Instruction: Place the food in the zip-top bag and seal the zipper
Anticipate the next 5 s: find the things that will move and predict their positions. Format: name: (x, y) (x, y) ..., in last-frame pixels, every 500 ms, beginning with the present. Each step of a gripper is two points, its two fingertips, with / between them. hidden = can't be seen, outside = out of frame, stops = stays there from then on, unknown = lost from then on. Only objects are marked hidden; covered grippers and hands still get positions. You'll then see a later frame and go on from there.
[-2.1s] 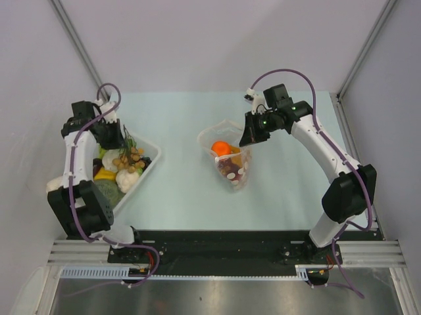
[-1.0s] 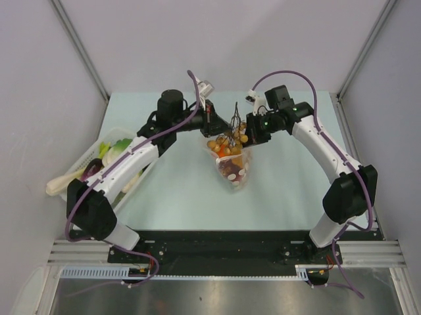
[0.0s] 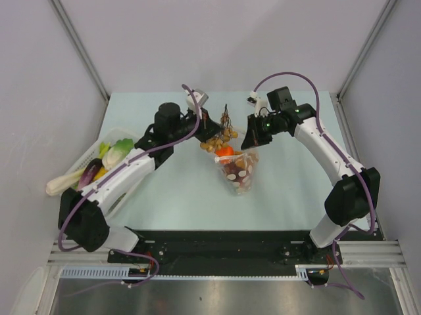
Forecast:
clear polka-dot zip-top bag: (233, 157) (234, 158) (235, 159) (235, 161) (238, 164) (241, 164) (242, 159) (239, 161) (225, 159) (229, 169) (216, 176)
tan longan bunch with brown stems: (220, 134) (223, 140) (223, 144) (225, 143) (230, 144) (234, 152) (237, 155) (232, 156) (223, 154) (223, 163) (217, 170)
orange fruit: (225, 154) (226, 155) (226, 156) (226, 157) (228, 160) (230, 162) (233, 159) (228, 158) (214, 156) (215, 169) (202, 182)
robot's left gripper: (223, 127)/(223, 127) (225, 135)/(225, 135) (227, 137)/(227, 137) (230, 135)/(230, 135) (232, 134)/(232, 134) (231, 149)/(232, 149) (227, 153)/(234, 159) (200, 155)/(202, 175) (209, 163)/(207, 180) (204, 169)/(202, 185) (207, 179)/(207, 179)
robot's right gripper: (242, 148)/(242, 148) (242, 148)/(242, 148) (241, 150)/(241, 150) (240, 151)/(240, 151) (239, 151)/(239, 151) (237, 148)/(237, 148) (233, 141)/(233, 141) (233, 145)/(233, 145) (231, 147)/(231, 147) (226, 155)/(226, 155) (223, 159)/(228, 153)

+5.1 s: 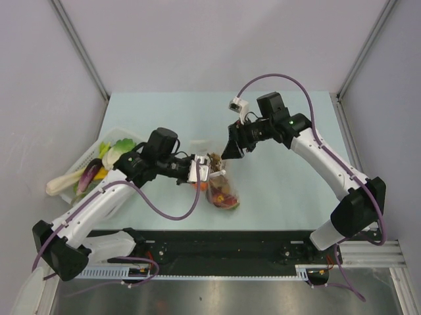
clear polka-dot zip-top bag: (215, 177) (213, 186) (213, 186) (213, 172) (213, 168) stops
tan longan bunch with brown stems: (216, 171) (216, 180) (217, 180) (217, 169) (217, 166) (217, 167) (216, 170) (215, 171) (214, 172) (215, 169) (213, 167)
orange fruit: (201, 183) (198, 192) (198, 191) (200, 172) (201, 169) (201, 170) (201, 172) (201, 172) (201, 172) (201, 170) (202, 169)
robot's left gripper: (209, 178)/(209, 178) (211, 190)/(211, 190) (212, 188)/(212, 188) (206, 180)/(206, 180) (197, 162)/(200, 176) (208, 157)/(210, 172) (225, 162)/(226, 176) (225, 170)/(225, 170) (224, 164)/(224, 164) (208, 163)/(216, 168) (202, 148)/(204, 160)
robot's right gripper: (222, 156)/(229, 149) (224, 146)/(231, 141) (220, 164)/(223, 160) (224, 150)/(224, 150) (226, 155)/(226, 155) (226, 154)/(226, 154) (226, 154)/(226, 154) (226, 154)/(226, 154) (229, 158)/(229, 158) (228, 154)/(228, 154) (226, 153)/(226, 153)

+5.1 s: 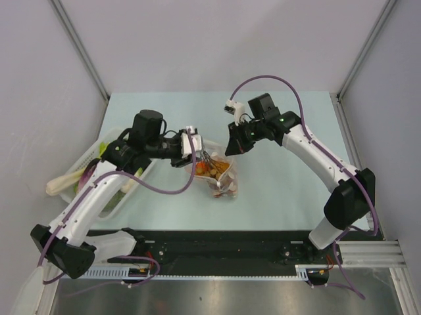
tan longan bunch with brown stems: (213, 167) (212, 165) (212, 165) (212, 165) (212, 165) (212, 165) (212, 164) (212, 165) (213, 170) (215, 176) (214, 176)
purple eggplant: (89, 175) (89, 175) (89, 175) (89, 175) (90, 175) (91, 171) (104, 144) (177, 137) (207, 159) (209, 168) (210, 174)
robot's left gripper: (201, 148)/(202, 159) (191, 140)/(191, 154) (109, 143)/(125, 151) (87, 153)/(102, 155) (83, 167)/(97, 170) (91, 165)/(99, 167) (102, 132)/(111, 137) (196, 125)/(198, 138) (215, 154)/(214, 166) (215, 166)/(212, 176) (202, 149)/(198, 166)

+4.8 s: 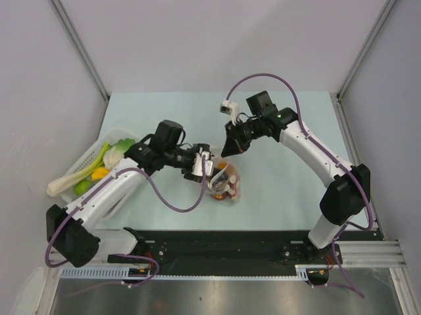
clear polka-dot zip-top bag: (216, 173) (215, 173) (216, 178) (216, 184) (214, 185) (214, 185) (214, 185) (213, 186) (214, 186) (214, 186) (217, 185)
tan longan bunch with brown stems: (214, 177) (213, 176) (213, 182) (212, 191) (212, 192) (212, 192) (212, 192) (211, 192) (212, 192) (213, 192) (216, 191)
purple eggplant: (210, 174) (210, 174) (213, 176) (213, 182) (213, 183) (214, 181) (214, 181) (214, 181) (215, 181) (216, 181) (218, 180)
robot's left gripper: (214, 157)/(210, 175) (192, 175)/(185, 190) (212, 175)/(212, 175) (216, 181)/(216, 181) (214, 176)/(214, 176) (215, 173)/(215, 173) (215, 174)/(215, 174) (222, 161)/(222, 169) (238, 162)/(238, 175) (243, 168)/(242, 174) (240, 170)/(240, 170)
robot's right gripper: (222, 155)/(222, 155) (222, 155)/(222, 155) (210, 157)/(210, 157) (214, 151)/(219, 142) (253, 159)/(258, 147) (247, 175)/(250, 165) (240, 177)/(241, 170) (239, 174)/(239, 174) (243, 172)/(243, 172) (243, 170)/(243, 170) (245, 169)/(245, 169)

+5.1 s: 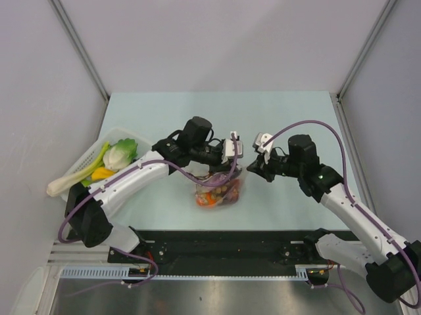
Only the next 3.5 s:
clear polka-dot zip-top bag: (218, 185) (226, 180) (230, 170) (234, 159) (233, 163) (232, 168) stops
tan longan bunch with brown stems: (217, 190) (224, 186) (227, 176) (229, 166) stops
purple eggplant: (219, 180) (229, 174) (233, 164) (237, 155) (238, 167) (239, 180) stops
orange fruit: (206, 198) (214, 194) (218, 185) (222, 175) (220, 168) (218, 162) stops
robot's left gripper: (237, 169)/(237, 169) (209, 166)/(209, 166) (187, 165)/(187, 165) (192, 149)/(192, 149) (197, 139)/(197, 139) (198, 191)/(198, 197) (194, 146)/(203, 166) (162, 114)/(181, 120)
robot's right gripper: (247, 167)/(247, 167) (257, 160)/(257, 160) (265, 155)/(265, 155) (267, 143)/(267, 143) (263, 140)/(263, 140) (265, 192)/(268, 184) (269, 169)/(283, 152) (299, 128)/(319, 128)

